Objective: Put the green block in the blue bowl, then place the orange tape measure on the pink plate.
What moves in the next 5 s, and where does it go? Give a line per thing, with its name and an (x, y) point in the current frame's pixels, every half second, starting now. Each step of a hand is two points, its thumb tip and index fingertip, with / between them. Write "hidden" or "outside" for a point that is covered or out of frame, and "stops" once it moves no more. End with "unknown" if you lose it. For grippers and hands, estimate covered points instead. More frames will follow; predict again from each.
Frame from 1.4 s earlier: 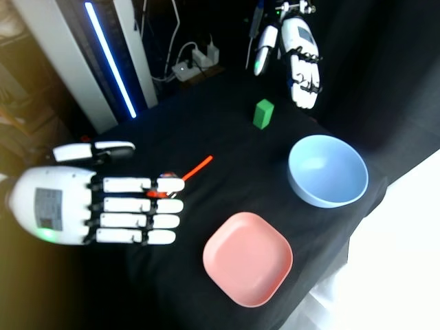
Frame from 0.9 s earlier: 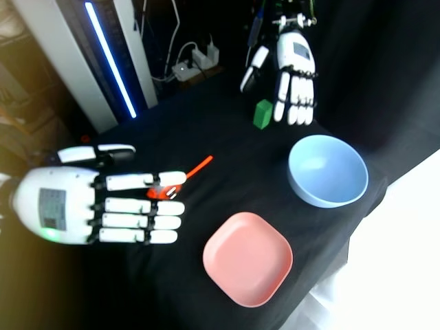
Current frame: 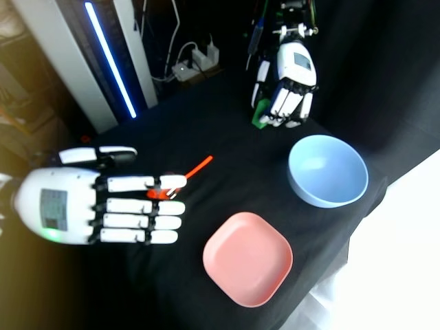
green block: (262, 114) (273, 106) (324, 138) (315, 168) (318, 176) stops
orange tape measure: (169, 185) (169, 185) (169, 185) (169, 185) (169, 185) (169, 185) (169, 185) (167, 185) (161, 188) (189, 210) (218, 231)
left robot hand: (135, 153)/(185, 181) (135, 153)/(186, 183) (137, 160)/(187, 187) (137, 161)/(187, 189) (136, 156)/(188, 183) (135, 149)/(187, 164) (142, 153)/(189, 168) (155, 171)/(187, 178) (157, 175)/(181, 181) (185, 194)/(211, 207) (213, 212)/(241, 233)
right robot hand: (254, 106)/(262, 121) (263, 98)/(270, 111) (311, 131)/(326, 144) (300, 157)/(322, 181) (277, 127)/(322, 152) (241, 96)/(283, 124) (234, 85)/(278, 113) (235, 87)/(279, 114) (236, 89)/(282, 111) (236, 89)/(280, 112) (235, 89)/(279, 114)

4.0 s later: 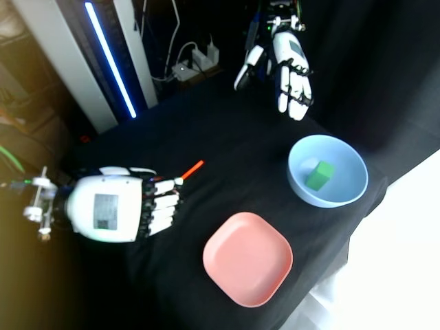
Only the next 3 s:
orange tape measure: (161, 188) (189, 210) (218, 231) (239, 250) (249, 265) stops
pink plate: (247, 259) (247, 259) (247, 259) (246, 263) (243, 271) stops
left robot hand: (157, 175)/(181, 181) (185, 194)/(211, 207) (213, 212)/(241, 233) (233, 217)/(274, 250) (239, 201)/(313, 254) (159, 98)/(253, 117) (78, 95)/(65, 128)
right robot hand: (236, 89)/(282, 111) (236, 89)/(280, 112) (235, 89)/(279, 114) (234, 89)/(276, 116) (232, 91)/(273, 118) (240, 71)/(292, 86) (235, 39)/(316, 67)

